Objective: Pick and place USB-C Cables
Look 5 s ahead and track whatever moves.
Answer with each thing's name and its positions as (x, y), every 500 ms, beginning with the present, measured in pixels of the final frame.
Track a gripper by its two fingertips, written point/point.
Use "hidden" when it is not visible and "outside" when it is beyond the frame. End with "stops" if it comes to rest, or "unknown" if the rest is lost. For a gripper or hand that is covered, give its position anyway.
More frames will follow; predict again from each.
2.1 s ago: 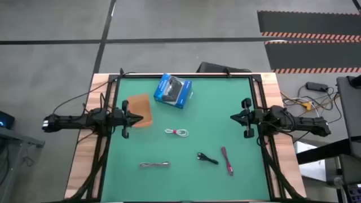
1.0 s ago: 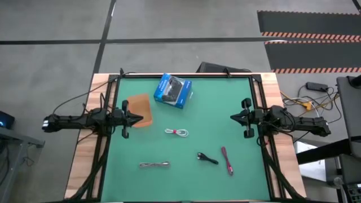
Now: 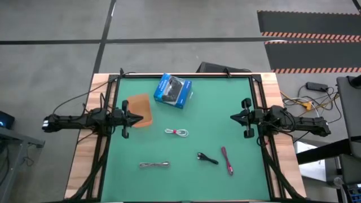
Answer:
robot's left gripper: (144, 119)/(144, 119) (144, 119)/(144, 119) (144, 119)/(144, 119) (143, 117)/(143, 117) (131, 107)/(131, 107) (118, 101)/(118, 101) (118, 101)/(118, 101) (118, 101)/(118, 101) (119, 102)/(119, 102) (143, 106)/(143, 107) (159, 113)/(159, 113)
robot's right gripper: (228, 118)/(228, 118) (228, 118)/(228, 118) (228, 117)/(228, 117) (232, 114)/(232, 114) (227, 110)/(227, 110) (213, 109)/(213, 109) (212, 124)/(212, 124) (224, 150)/(224, 150) (229, 159)/(229, 159) (225, 156)/(228, 154) (222, 156)/(228, 153)

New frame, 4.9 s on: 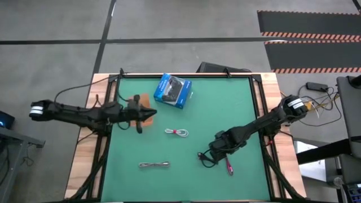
pink coiled USB cable: (227, 161) (227, 161) (228, 160) (221, 149) (213, 136) (197, 124) (174, 112) (167, 105) (156, 103) (155, 105) (157, 110)
robot's left gripper: (157, 111)/(157, 111) (159, 112)/(159, 112) (158, 111)/(158, 111) (157, 111)/(158, 111) (160, 106)/(160, 106) (158, 101)/(158, 102) (154, 99)/(154, 99) (154, 99)/(154, 99) (154, 101)/(154, 101) (153, 107)/(154, 111) (153, 103)/(156, 109)
robot's right gripper: (222, 156)/(228, 152) (223, 156)/(227, 153) (224, 155)/(225, 155) (223, 151)/(223, 151) (213, 132)/(213, 132) (192, 116)/(192, 116) (172, 109)/(172, 109) (167, 102)/(167, 102) (156, 100)/(156, 100) (155, 103)/(155, 102) (154, 105)/(154, 105)

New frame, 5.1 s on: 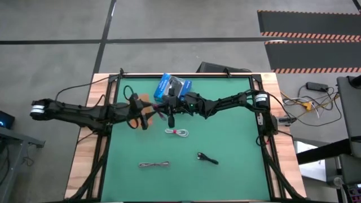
pink coiled USB cable: (158, 111) (157, 110) (156, 110) (156, 109) (154, 109) (148, 110) (142, 110) (136, 111) (137, 109) stops
robot's left gripper: (155, 105)/(157, 112) (156, 111)/(158, 117) (158, 108)/(160, 113) (159, 111)/(159, 111) (158, 111)/(158, 111) (145, 109)/(145, 109) (137, 110)/(137, 110) (136, 109)/(137, 109) (137, 110)/(138, 110) stops
robot's right gripper: (154, 106)/(154, 106) (154, 108)/(154, 108) (154, 108)/(154, 107) (154, 109)/(154, 107) (162, 112)/(163, 106) (185, 118)/(185, 113) (202, 126)/(201, 122) (211, 129)/(210, 125) (214, 130)/(213, 126) stops

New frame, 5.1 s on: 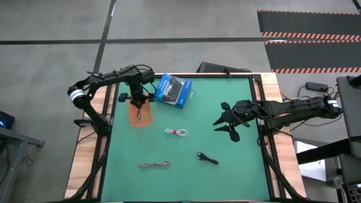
robot's left gripper: (139, 108)/(140, 108) (140, 107)/(140, 107) (139, 108)/(140, 108) (139, 109)/(140, 109) (140, 111)/(140, 111) (139, 112)/(140, 112) (139, 113)/(139, 113) (138, 113)/(140, 113) (141, 108)/(145, 108) (153, 99)/(156, 100) (176, 113)/(179, 116)

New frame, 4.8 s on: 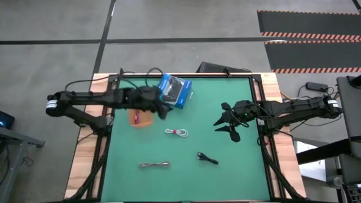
grey coiled USB cable: (155, 165) (155, 165) (155, 165) (155, 165) (155, 165) (155, 165) (155, 165) (155, 162) (157, 154) (157, 143) (148, 122)
robot's left gripper: (169, 106)/(172, 108) (189, 126)/(190, 130) (199, 142)/(199, 147) (189, 160)/(189, 166) (159, 162)/(160, 167) (154, 162)/(154, 167) (153, 163)/(153, 166) (153, 166)/(153, 166) (156, 162)/(156, 162) (157, 144)/(157, 144) (148, 122)/(149, 122)

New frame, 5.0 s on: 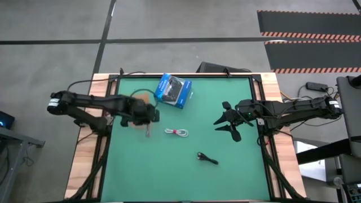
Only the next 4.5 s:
grey coiled USB cable: (148, 122) (144, 108) (142, 106) (143, 107) (141, 109) stops
robot's left gripper: (148, 122)/(149, 122) (144, 109)/(145, 109) (143, 105)/(143, 105) (144, 107)/(144, 107) (141, 110)/(141, 110) (142, 111)/(143, 111) (143, 112)/(144, 112) stops

